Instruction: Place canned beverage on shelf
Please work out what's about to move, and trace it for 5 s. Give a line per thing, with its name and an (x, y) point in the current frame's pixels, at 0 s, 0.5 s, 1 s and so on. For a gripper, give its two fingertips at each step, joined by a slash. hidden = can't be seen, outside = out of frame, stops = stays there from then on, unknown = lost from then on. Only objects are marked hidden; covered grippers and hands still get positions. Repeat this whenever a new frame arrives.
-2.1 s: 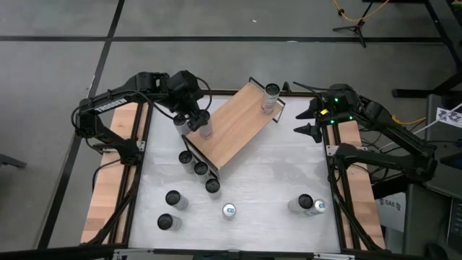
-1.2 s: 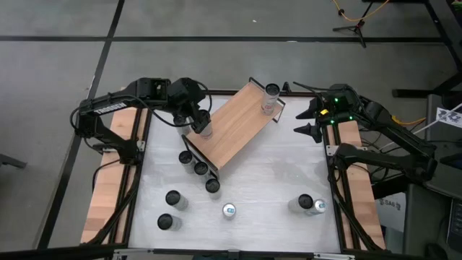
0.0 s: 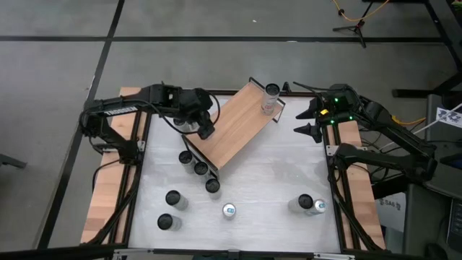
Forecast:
silver can with black lid: (206, 126) (206, 126) (210, 134) (207, 131) stops
robot's left gripper: (204, 112)/(213, 125) (211, 117)/(215, 128) (216, 127)/(214, 140) (214, 125)/(211, 138) (214, 122)/(211, 137) (214, 118)/(211, 137) (212, 118)/(213, 136) (209, 118)/(215, 133) (208, 118)/(216, 133) (205, 120)/(216, 131) (204, 121)/(216, 130)

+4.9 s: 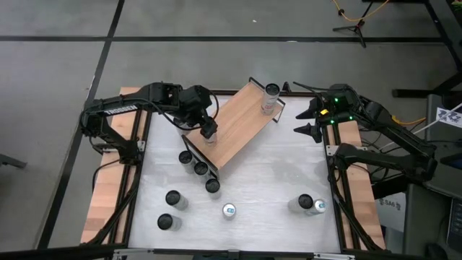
robot's left gripper: (204, 121)/(216, 130) (205, 122)/(215, 129) (209, 121)/(215, 131) (214, 129)/(212, 142) (213, 128)/(212, 141) (214, 127)/(212, 141) (213, 124)/(212, 139) (213, 123)/(213, 139) (213, 123)/(213, 138) (213, 122)/(213, 138) (211, 119)/(215, 134)

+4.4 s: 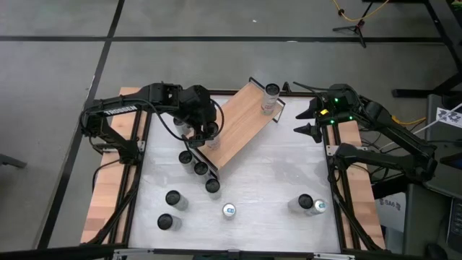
robot's left gripper: (213, 122)/(213, 138) (211, 119)/(215, 134) (211, 118)/(215, 133) (211, 118)/(215, 133) (214, 117)/(217, 132) (215, 110)/(220, 125) (208, 106)/(216, 119) (209, 112)/(217, 127) (210, 114)/(219, 128) stops

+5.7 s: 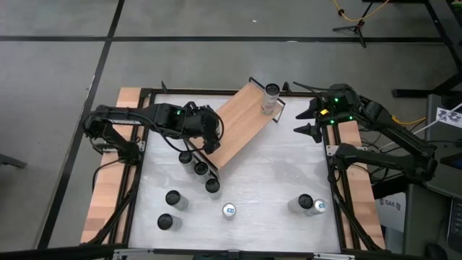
silver can with black lid: (214, 130) (214, 130) (217, 131) (226, 117) (233, 100) (240, 92) (247, 86) (248, 85) (247, 90) (247, 95) (246, 98)
robot's left gripper: (210, 119)/(219, 134) (211, 121)/(218, 133) (217, 124)/(222, 135) (228, 110)/(230, 122) (233, 85)/(234, 98) (238, 83)/(239, 95) (245, 72)/(245, 83) (247, 74)/(247, 85) (247, 83)/(247, 93) (248, 85)/(248, 98) (248, 85)/(248, 98)

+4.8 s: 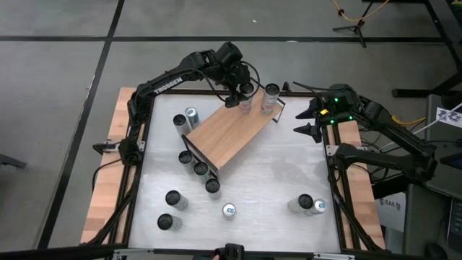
robot's left gripper: (248, 85)/(248, 98) (248, 85)/(248, 98) (249, 79)/(250, 93) (250, 79)/(250, 93) (250, 75)/(250, 90) (235, 62)/(238, 77) (232, 84)/(234, 95) (235, 89)/(236, 94) (241, 87)/(243, 92) (239, 84)/(241, 90) (240, 93)/(242, 98)

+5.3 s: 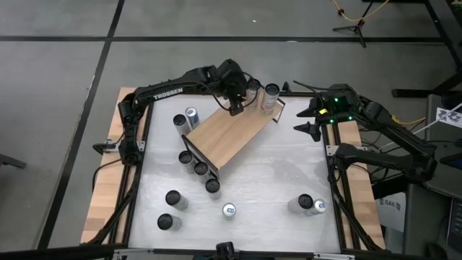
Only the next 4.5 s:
silver can with black lid: (252, 95) (256, 92) (257, 92) stops
robot's left gripper: (245, 94)/(246, 99) (249, 91)/(251, 96) (245, 90)/(247, 96) (250, 88)/(252, 94) (250, 87)/(252, 93) (239, 92)/(241, 98) (237, 117)/(237, 124) (237, 126)/(238, 133) (238, 129)/(238, 135) (234, 120)/(237, 134)

